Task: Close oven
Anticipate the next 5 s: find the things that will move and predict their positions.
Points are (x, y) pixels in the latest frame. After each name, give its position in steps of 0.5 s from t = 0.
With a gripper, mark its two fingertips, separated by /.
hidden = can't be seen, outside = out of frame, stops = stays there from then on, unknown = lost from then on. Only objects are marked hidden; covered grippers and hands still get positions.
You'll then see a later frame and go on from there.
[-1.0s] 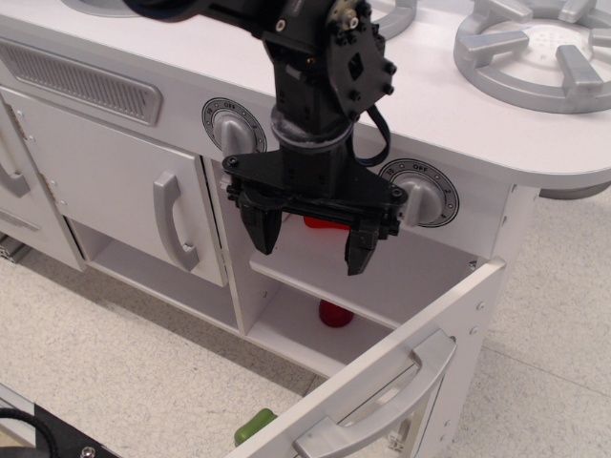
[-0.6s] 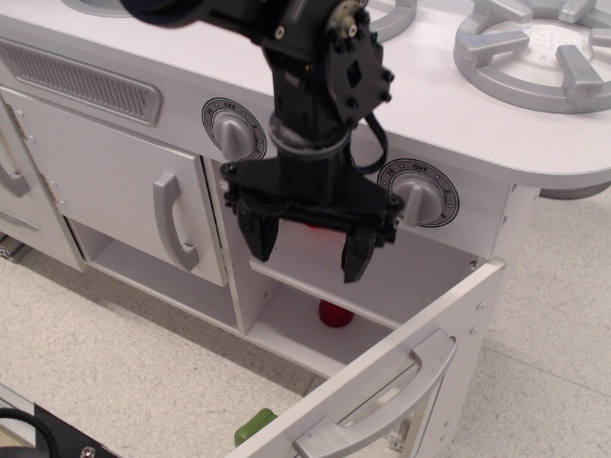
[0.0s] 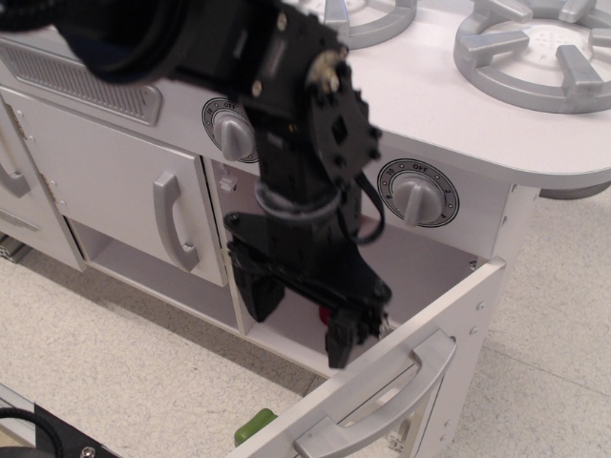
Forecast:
white oven door with window and gray handle: (355, 452) (349, 447) (344, 442) (330, 418) (326, 404) (326, 404) (326, 402) (323, 356) (332, 317) (337, 312) (341, 306)
black robot gripper: (260, 321)/(337, 367) (239, 340)/(308, 393) (219, 360)/(280, 418) (228, 304)/(292, 353) (222, 267)/(299, 308) (234, 363)/(317, 397) (225, 395)/(309, 419) (231, 312)/(310, 326) (253, 245)/(328, 253) (233, 229)/(311, 237) (214, 214)/(293, 220)

